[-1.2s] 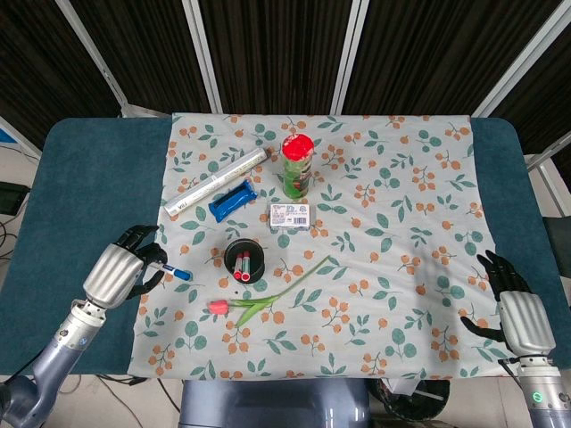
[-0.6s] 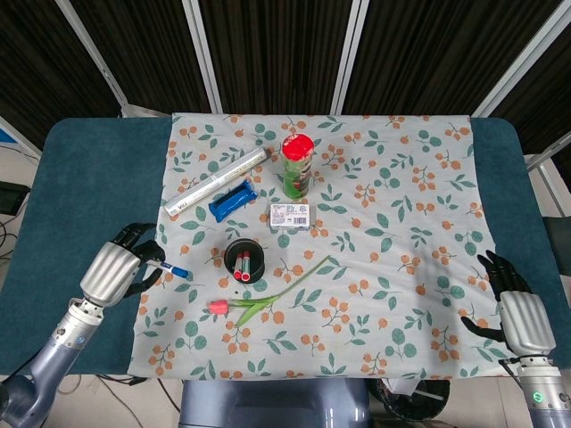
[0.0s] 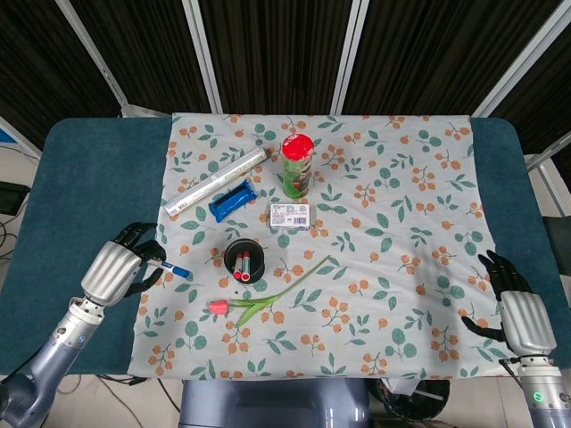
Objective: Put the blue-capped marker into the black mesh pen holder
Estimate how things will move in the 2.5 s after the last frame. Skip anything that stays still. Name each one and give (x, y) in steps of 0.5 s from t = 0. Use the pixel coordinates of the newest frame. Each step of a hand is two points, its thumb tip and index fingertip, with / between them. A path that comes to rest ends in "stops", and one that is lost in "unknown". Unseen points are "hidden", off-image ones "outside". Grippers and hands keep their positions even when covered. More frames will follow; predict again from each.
blue-capped white marker: (169, 267) (206, 261) (247, 255) (259, 257) (255, 264) (256, 262)
left robot hand: (161, 269)/(163, 259) (201, 265)/(203, 254) (245, 260)/(246, 249) (254, 259)/(259, 245) (247, 262)/(258, 240) (211, 258)/(219, 212)

